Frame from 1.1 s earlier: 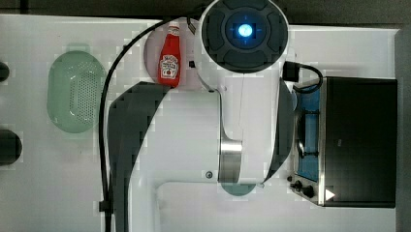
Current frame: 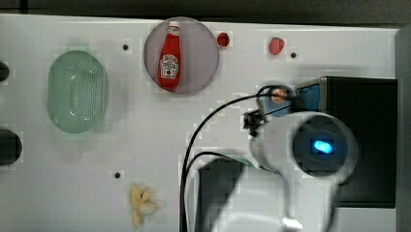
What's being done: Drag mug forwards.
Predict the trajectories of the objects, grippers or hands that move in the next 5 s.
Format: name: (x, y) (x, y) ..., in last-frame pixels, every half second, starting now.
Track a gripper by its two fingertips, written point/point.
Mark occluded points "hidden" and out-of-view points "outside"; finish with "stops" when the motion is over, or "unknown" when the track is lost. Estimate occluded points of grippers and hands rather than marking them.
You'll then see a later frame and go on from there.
green mug: (238, 177) hidden hidden hidden hidden hidden hidden hidden hidden (248, 99) (245, 83)
gripper: (265, 163)/(252, 127) (241, 179)/(240, 150) (241, 168)/(241, 139) (246, 169)/(247, 148) (238, 157)/(239, 149) (244, 150)/(244, 140) (249, 135)/(249, 126) (254, 112)/(254, 103) (249, 97)/(249, 88) (248, 84)/(248, 75) (243, 69)/(243, 61)

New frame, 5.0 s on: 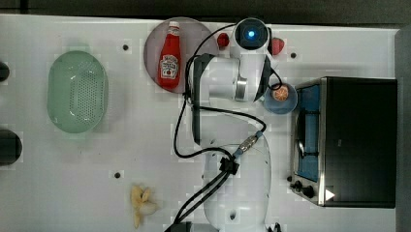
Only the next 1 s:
green mug: (245, 85) (244, 70) hidden
gripper: (243, 69)/(243, 61) (241, 56)/(240, 47) (242, 54)/(241, 38)

